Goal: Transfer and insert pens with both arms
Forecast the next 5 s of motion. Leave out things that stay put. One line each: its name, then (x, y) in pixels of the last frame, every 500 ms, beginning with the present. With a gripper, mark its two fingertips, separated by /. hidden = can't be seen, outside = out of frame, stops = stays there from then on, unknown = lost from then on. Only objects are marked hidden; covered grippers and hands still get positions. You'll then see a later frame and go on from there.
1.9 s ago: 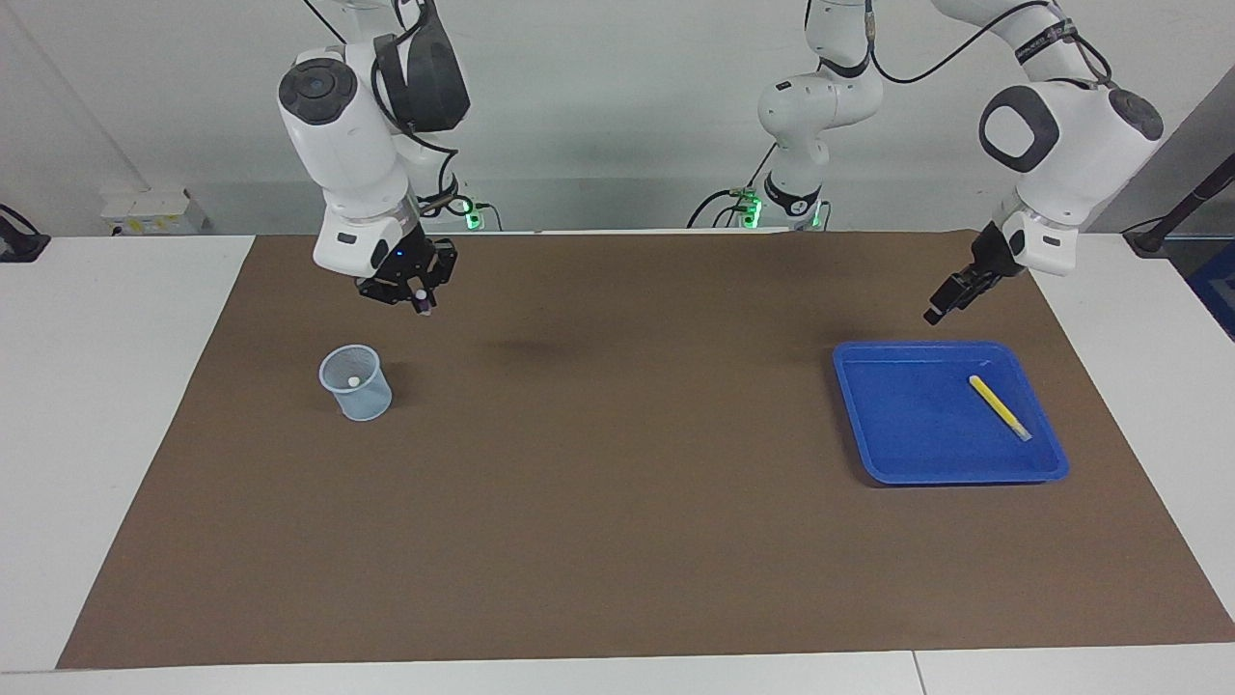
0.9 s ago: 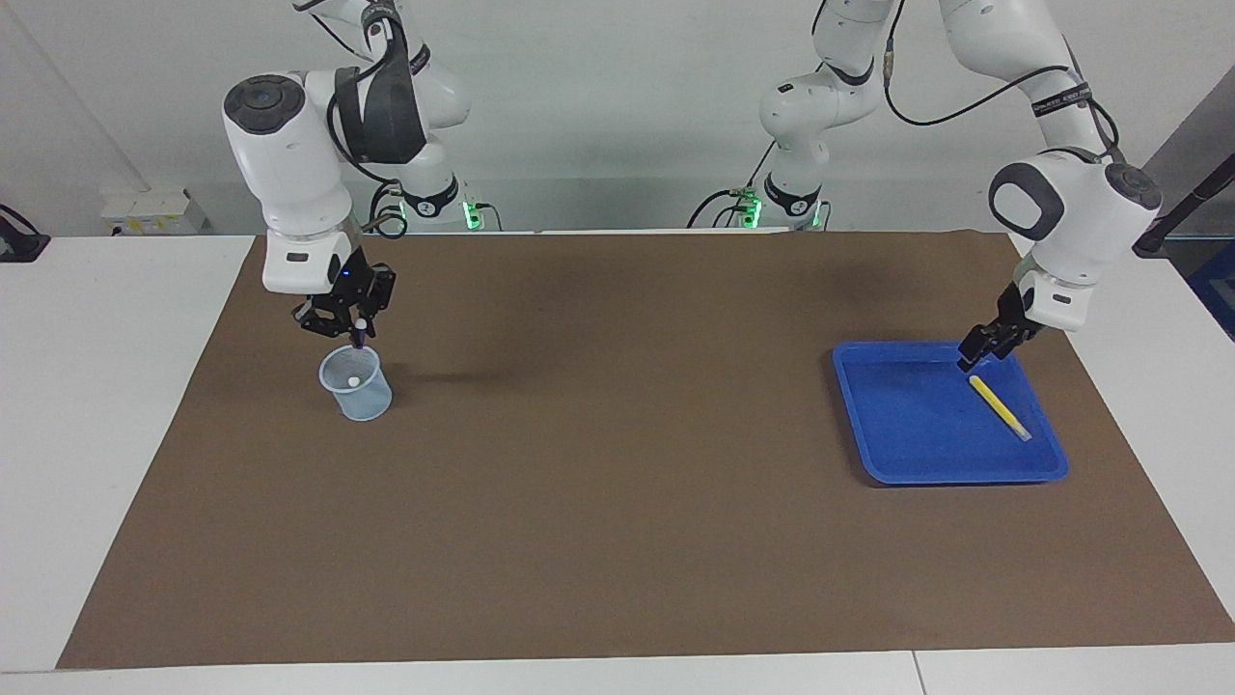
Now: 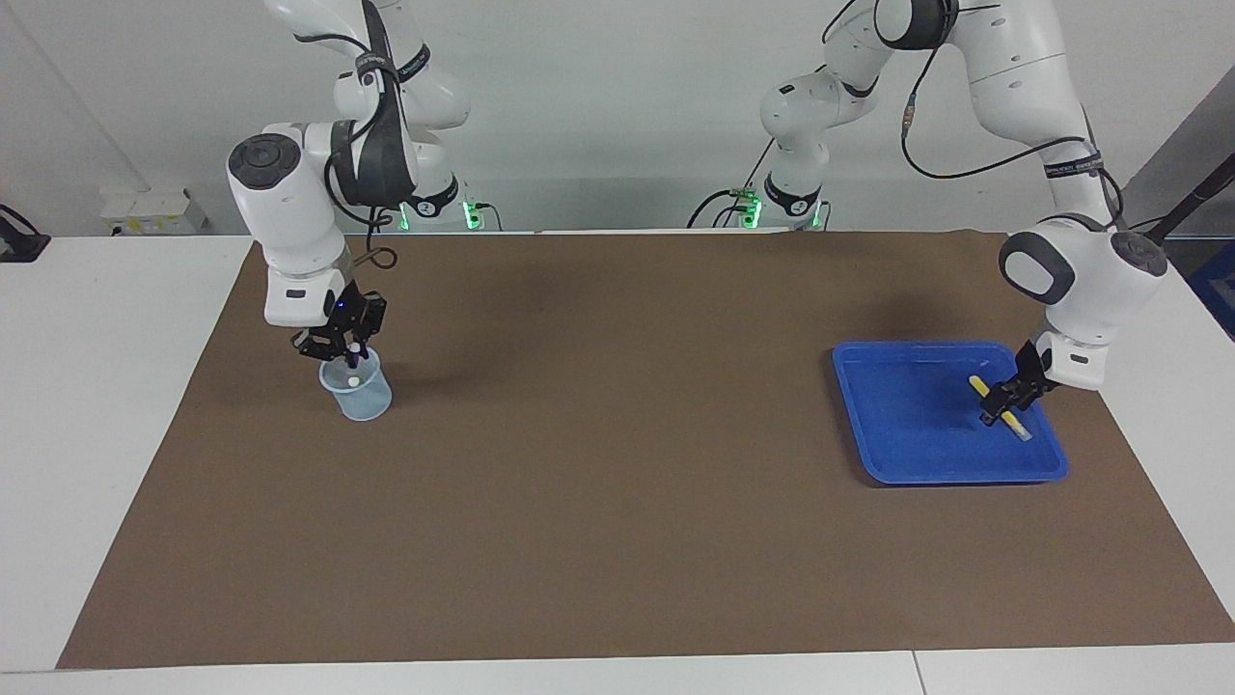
yellow pen: (1000, 407) (1000, 407) (997, 409) (994, 411) (982, 404) (967, 385) (928, 353) (867, 326) (812, 305) (773, 284) (746, 265)
purple pen with white cap: (353, 361) (351, 388) stops
robot's left gripper: (990, 424)/(1021, 409) (992, 426)/(1014, 416) (1001, 424)/(1007, 421) (997, 427)/(1004, 423) (990, 419)/(995, 414) (972, 392)/(975, 386) (934, 363)/(933, 355) (871, 334)/(868, 325) (806, 307)/(802, 299) (770, 284)/(766, 276) (757, 276)/(753, 267)
robot's right gripper: (353, 364)/(364, 357) (333, 368)/(378, 340) (353, 348)/(407, 315) (450, 323)/(506, 301) (500, 308)/(554, 297) (538, 306)/(583, 297) (570, 311)/(608, 302) (586, 310)/(618, 304) (592, 308)/(622, 303) (636, 280)/(664, 272) (667, 256)/(697, 243)

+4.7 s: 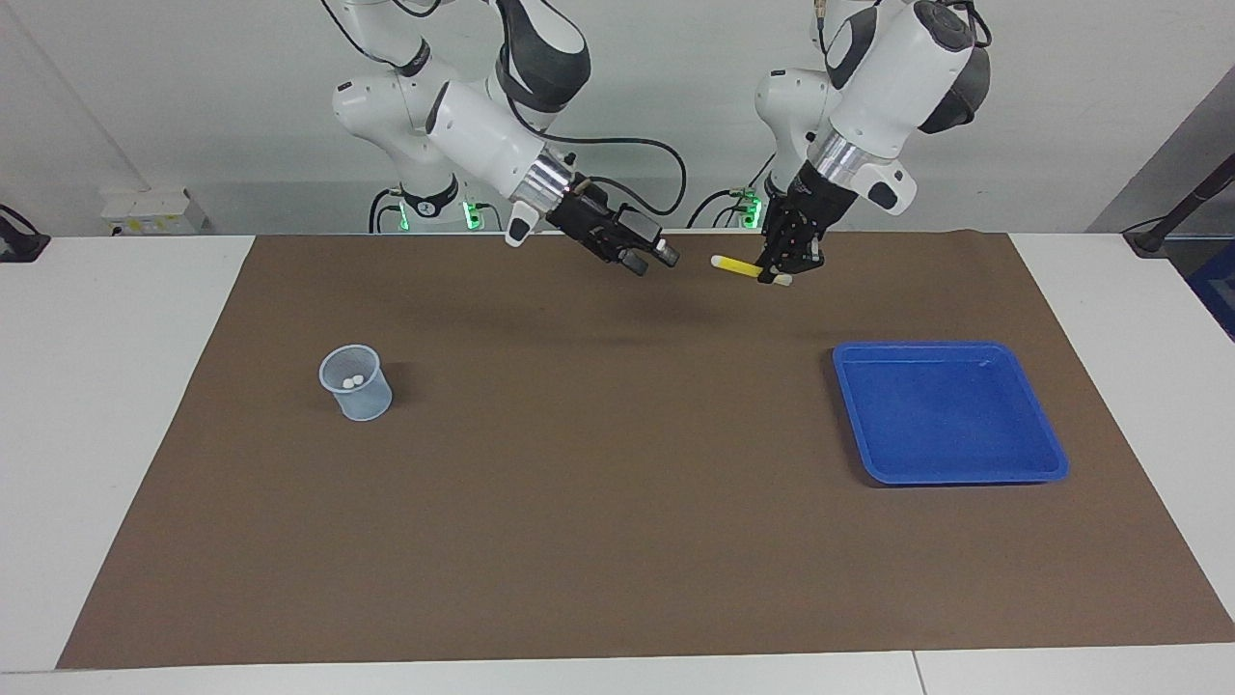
yellow pen: (751, 270) (741, 261) (740, 258) (739, 257) (739, 257) (739, 257) (739, 257) (739, 257) (735, 260) (653, 282) (517, 301)
robot's left gripper: (762, 280)/(758, 271) (755, 271)/(751, 263) (754, 267)/(751, 259) (753, 268)/(750, 260) (753, 266)/(750, 258) (754, 266)/(750, 258) (753, 266)/(750, 258) (758, 273)/(748, 252) (767, 278)/(748, 237) (778, 276)/(783, 242) (832, 266)/(862, 248)
robot's right gripper: (654, 266)/(683, 257) (674, 250)/(706, 236) (699, 256)/(735, 242) (713, 258)/(748, 245) (726, 259)/(743, 254) (728, 260)/(741, 255) (731, 259)/(738, 257) (730, 261)/(737, 259) (712, 270)/(720, 268) (626, 295)/(635, 292) (500, 308)/(510, 304)

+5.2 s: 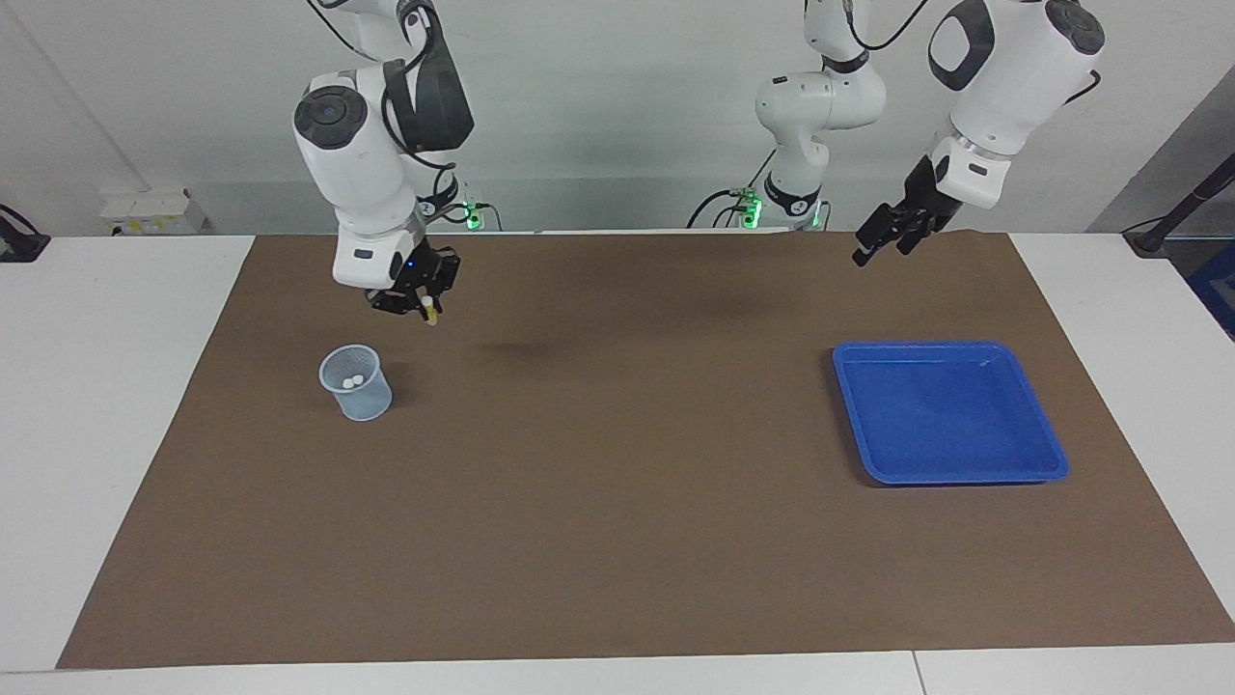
yellow pen: (428, 309) (367, 320) (348, 340) (349, 349) (359, 376) stops
robot's left gripper: (859, 262)/(900, 251) (903, 252)/(957, 248) (927, 249)/(984, 243) (946, 249)/(1006, 241) (959, 253)/(1019, 245) (957, 275)/(1018, 268) (948, 294)/(1010, 287) (936, 308)/(1000, 304) (940, 290)/(1006, 286) stops
robot's right gripper: (432, 315)/(441, 310) (360, 327)/(369, 320) (345, 346)/(354, 339) (347, 351)/(357, 345) (330, 362)/(366, 336) (326, 343)/(378, 310) (323, 301)/(382, 278) (322, 301)/(382, 280) (346, 287)/(411, 275) (322, 306)/(388, 295) (322, 293)/(388, 285)

